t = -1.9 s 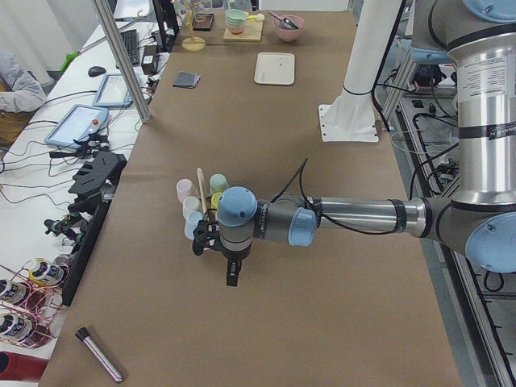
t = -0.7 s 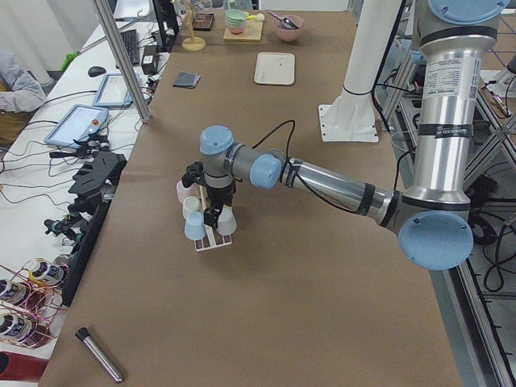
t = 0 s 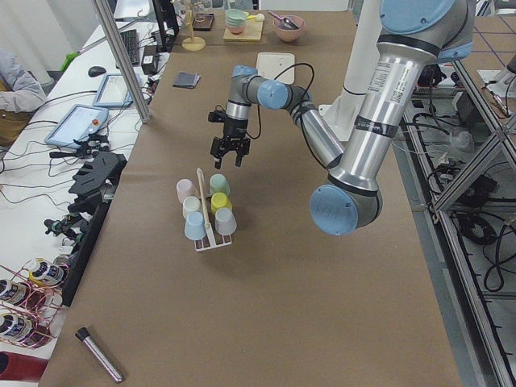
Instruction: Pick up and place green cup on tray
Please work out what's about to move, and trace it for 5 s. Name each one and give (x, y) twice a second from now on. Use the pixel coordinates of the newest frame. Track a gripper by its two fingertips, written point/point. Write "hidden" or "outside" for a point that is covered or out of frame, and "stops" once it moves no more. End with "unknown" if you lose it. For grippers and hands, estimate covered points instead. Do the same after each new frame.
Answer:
robot's left gripper: (219, 167)/(238, 166) (221, 140)/(242, 151) (223, 124)/(240, 139) (225, 127)/(241, 142) (220, 138)/(235, 153) (213, 143)/(227, 158) (210, 158)/(225, 173) (208, 164)/(223, 179) (209, 169)/(225, 183) (215, 171)/(232, 183) (213, 174)/(229, 186)
robot's right gripper: (257, 9)/(256, 2) (257, 8)/(256, 0) (255, 15)/(256, 9) (263, 36)/(263, 30) (274, 49)/(275, 44) (281, 57)/(281, 52) (284, 60)/(284, 55) stops

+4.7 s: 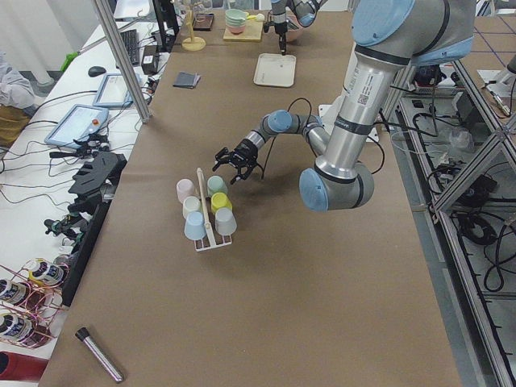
pale green cup: (217, 186) (216, 186) (215, 186) (214, 186) (213, 185) (214, 185) (214, 185) (214, 185) (214, 183) (217, 175) (238, 166)
cream rectangular tray: (275, 70) (275, 70) (275, 70) (272, 68) (262, 66) (245, 65) (231, 66) (232, 78) (239, 98) (243, 108) (246, 113)
robot's left gripper: (214, 171)/(231, 183) (213, 178)/(229, 191) (209, 180)/(224, 194) (207, 176)/(222, 189) (207, 178)/(221, 191) (207, 179)/(221, 192) (207, 178)/(220, 190) (207, 179)/(220, 191) (207, 179)/(218, 189) (209, 168)/(220, 178) (220, 158)/(232, 168)
robot's right gripper: (285, 56)/(286, 52) (284, 56)/(285, 55) (284, 57)/(284, 56) (284, 55)/(284, 55) (276, 47)/(276, 47) (260, 45)/(260, 45) (241, 56)/(241, 56) (242, 73)/(242, 73) (252, 86)/(252, 85) (255, 91)/(255, 90) (256, 94)/(256, 94)

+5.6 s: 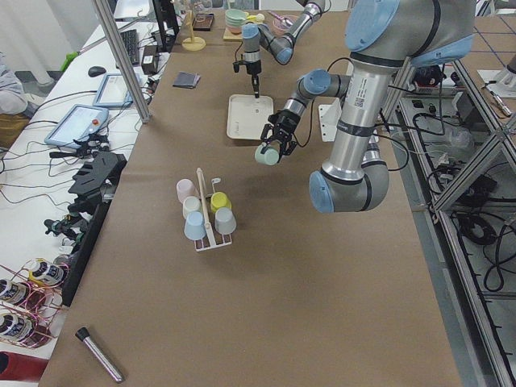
pale green cup: (267, 155) (264, 134) (261, 114) (257, 98) (251, 99) (245, 104) (246, 107) (246, 110) (247, 113) stops
robot's left gripper: (262, 155)/(275, 163) (267, 143)/(275, 145) (261, 124)/(268, 120) (257, 108)/(264, 102) (249, 106)/(255, 100) (245, 115)/(249, 108) (246, 120)/(249, 113) (246, 121)/(249, 113) (248, 123)/(251, 115) stops
robot's right gripper: (258, 98)/(258, 98) (257, 101)/(257, 101) (251, 96)/(251, 93) (239, 72)/(241, 67) (247, 50)/(248, 43) (255, 29)/(255, 21) (262, 11)/(261, 2) (265, 6)/outside stops

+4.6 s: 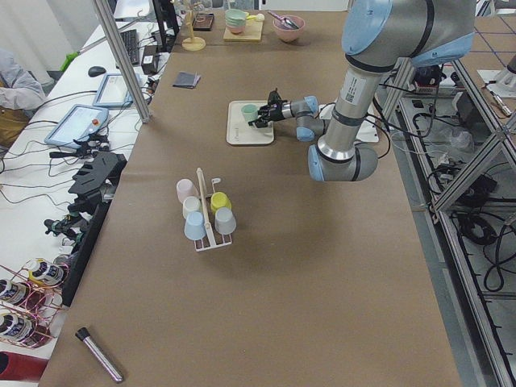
robot's left gripper: (250, 123)/(252, 116) (251, 123)/(254, 112) (251, 113)/(255, 101) (253, 96)/(260, 83) (250, 91)/(259, 80) (222, 116)/(236, 107) (200, 162)/(216, 147) (206, 230)/(217, 205) (212, 264)/(221, 236) (219, 277)/(226, 246) (220, 280)/(226, 249)

